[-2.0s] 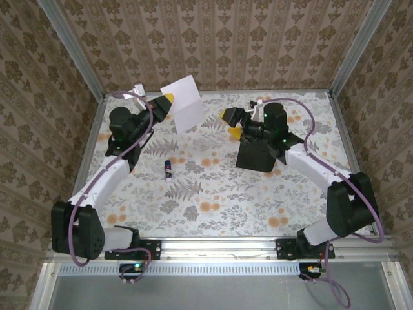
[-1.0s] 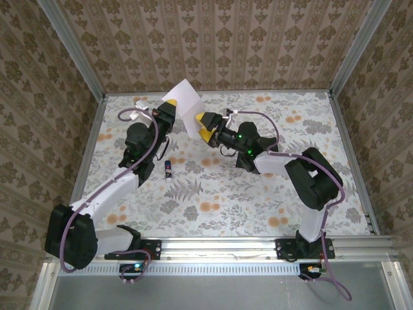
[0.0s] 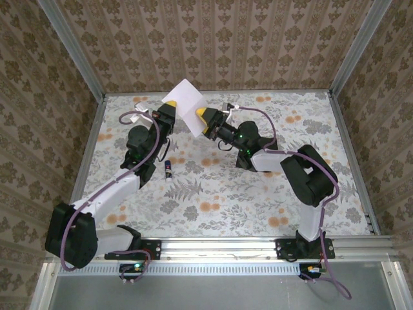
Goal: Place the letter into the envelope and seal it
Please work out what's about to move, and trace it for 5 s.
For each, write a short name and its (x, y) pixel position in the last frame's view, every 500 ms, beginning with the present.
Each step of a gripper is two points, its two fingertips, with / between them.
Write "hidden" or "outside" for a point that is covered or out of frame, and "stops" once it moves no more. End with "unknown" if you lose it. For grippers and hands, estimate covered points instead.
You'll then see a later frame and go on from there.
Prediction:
white paper letter: (188, 107) (190, 109) (192, 109) (205, 111) (213, 122) (214, 125) (215, 121) (215, 118) stops
robot's left gripper: (173, 103)/(173, 103) (172, 104)/(172, 103) (173, 107)/(173, 107) (142, 119)/(155, 107) (168, 115)/(183, 114) (194, 123)/(205, 126) (197, 124)/(208, 126) (206, 119)/(213, 120) (209, 117)/(213, 117) (210, 120)/(212, 120) (210, 120)/(211, 120)
robot's right gripper: (198, 111)/(197, 118) (201, 111)/(200, 114) (205, 111)/(205, 111) (213, 109)/(214, 109) (220, 120)/(220, 120) (218, 122)/(218, 122) (216, 117)/(217, 117) (214, 113)/(214, 113) stops

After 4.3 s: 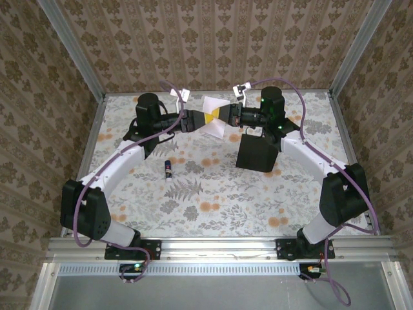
white paper letter: (214, 118) (214, 116) (213, 114) (212, 112) (214, 108) (216, 105) (217, 106) (216, 110) (215, 114) (214, 116) (214, 118)
robot's left gripper: (210, 118)/(212, 118) (210, 120)/(212, 120) (211, 120)/(211, 120) (208, 116)/(208, 116) (214, 113)/(214, 113) (214, 109)/(214, 109) (214, 110)/(214, 110) (206, 109)/(208, 108) stops
robot's right gripper: (213, 113)/(213, 113) (214, 113)/(214, 113) (214, 112)/(216, 113) (227, 106)/(234, 110) (227, 111)/(232, 115) (223, 114)/(225, 116) (223, 114)/(223, 114) (223, 117)/(223, 117) (221, 122)/(221, 122) (220, 123)/(220, 123) (219, 119)/(220, 120)

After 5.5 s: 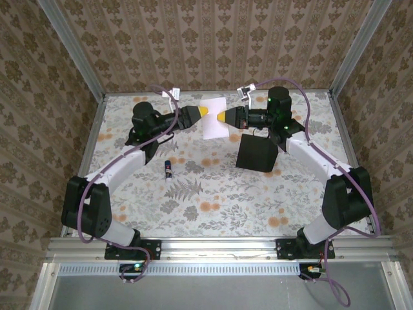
white paper letter: (214, 118) (208, 145) (205, 161) (207, 161) stops
robot's left gripper: (204, 111)/(206, 110) (178, 116)/(188, 115) (176, 125)/(186, 122) (176, 128)/(186, 125) (175, 128)/(185, 125) (174, 128)/(186, 126) (189, 126)/(204, 127) (193, 134)/(211, 137) (202, 137)/(220, 142) stops
robot's right gripper: (218, 117)/(218, 117) (210, 143)/(210, 143) (207, 158)/(208, 159) (205, 156)/(213, 161) (208, 151)/(221, 157) (213, 140)/(227, 146) (235, 132)/(249, 139) (241, 140)/(255, 147) (271, 138)/(284, 148) (273, 152)/(283, 159) (273, 153)/(277, 156)

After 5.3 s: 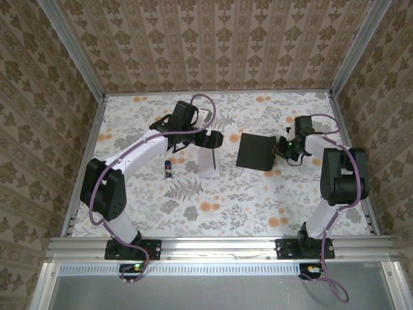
white paper letter: (208, 162) (208, 162) (208, 162) (208, 162) (208, 162) (208, 162) (208, 162) (208, 162) (208, 162) (206, 160) (198, 143)
black envelope: (256, 152) (252, 150) (247, 158) (247, 160) stops
robot's left gripper: (203, 137)/(220, 141) (202, 137)/(219, 140) (200, 139)/(218, 142) (196, 140)/(214, 143) (196, 141)/(214, 144) (177, 131)/(196, 130) (152, 137)/(169, 130) (150, 142)/(166, 133) (148, 142)/(164, 134) (155, 142)/(169, 134) (167, 140)/(177, 135)
robot's right gripper: (275, 152)/(275, 152) (270, 147)/(270, 147) (264, 153)/(265, 153) (264, 160)/(265, 160) (261, 156)/(269, 161) (256, 139)/(267, 144) (221, 150)/(234, 154) (206, 155)/(219, 158) (205, 160)/(217, 162) (208, 161)/(209, 161) (201, 140)/(201, 140)

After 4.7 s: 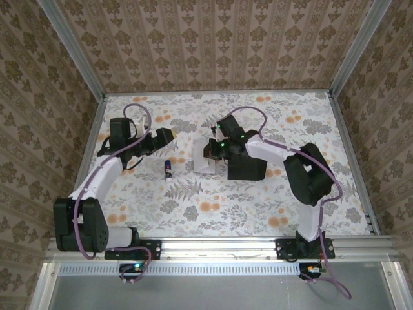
white paper letter: (205, 158) (193, 133) (191, 132) (190, 131) (188, 128) (188, 121) (189, 120) (190, 120) (209, 125) (233, 132) (253, 139)
robot's left gripper: (163, 143)/(175, 136) (173, 142)/(183, 138) (182, 137)/(189, 133) (185, 131)/(188, 128) (186, 127)/(186, 127) (186, 119)/(186, 119) (187, 118)/(187, 118) (188, 118)/(188, 118) (187, 122)/(188, 119) (176, 120)/(189, 117) (211, 143)/(223, 143)
robot's right gripper: (205, 155)/(205, 155) (197, 135)/(197, 135) (193, 132)/(193, 132) (194, 133)/(194, 134) (192, 131)/(198, 136) (201, 126)/(206, 131) (198, 126)/(200, 130) (197, 128)/(197, 129) (197, 128)/(197, 128) (230, 128)/(230, 128) (258, 148)/(258, 148)

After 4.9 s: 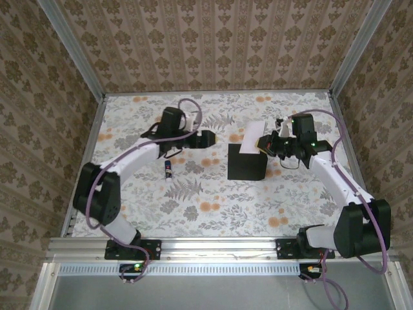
white paper letter: (252, 138) (257, 146) (261, 152) (264, 155) (267, 158) (266, 156) (266, 153) (267, 148) (265, 152) (263, 155) (263, 158)
robot's left gripper: (203, 140)/(216, 140) (225, 144)/(226, 144) (228, 155)/(229, 155) (230, 158)/(230, 158) stops
robot's right gripper: (255, 145)/(255, 145) (262, 154)/(262, 154) (264, 162)/(264, 162) (271, 162)/(272, 162) (270, 163)/(270, 163) (269, 161)/(269, 161) (267, 158)/(268, 158) (270, 152)/(270, 152) (266, 157)/(266, 157) (268, 162)/(268, 162) (263, 163)/(263, 163)

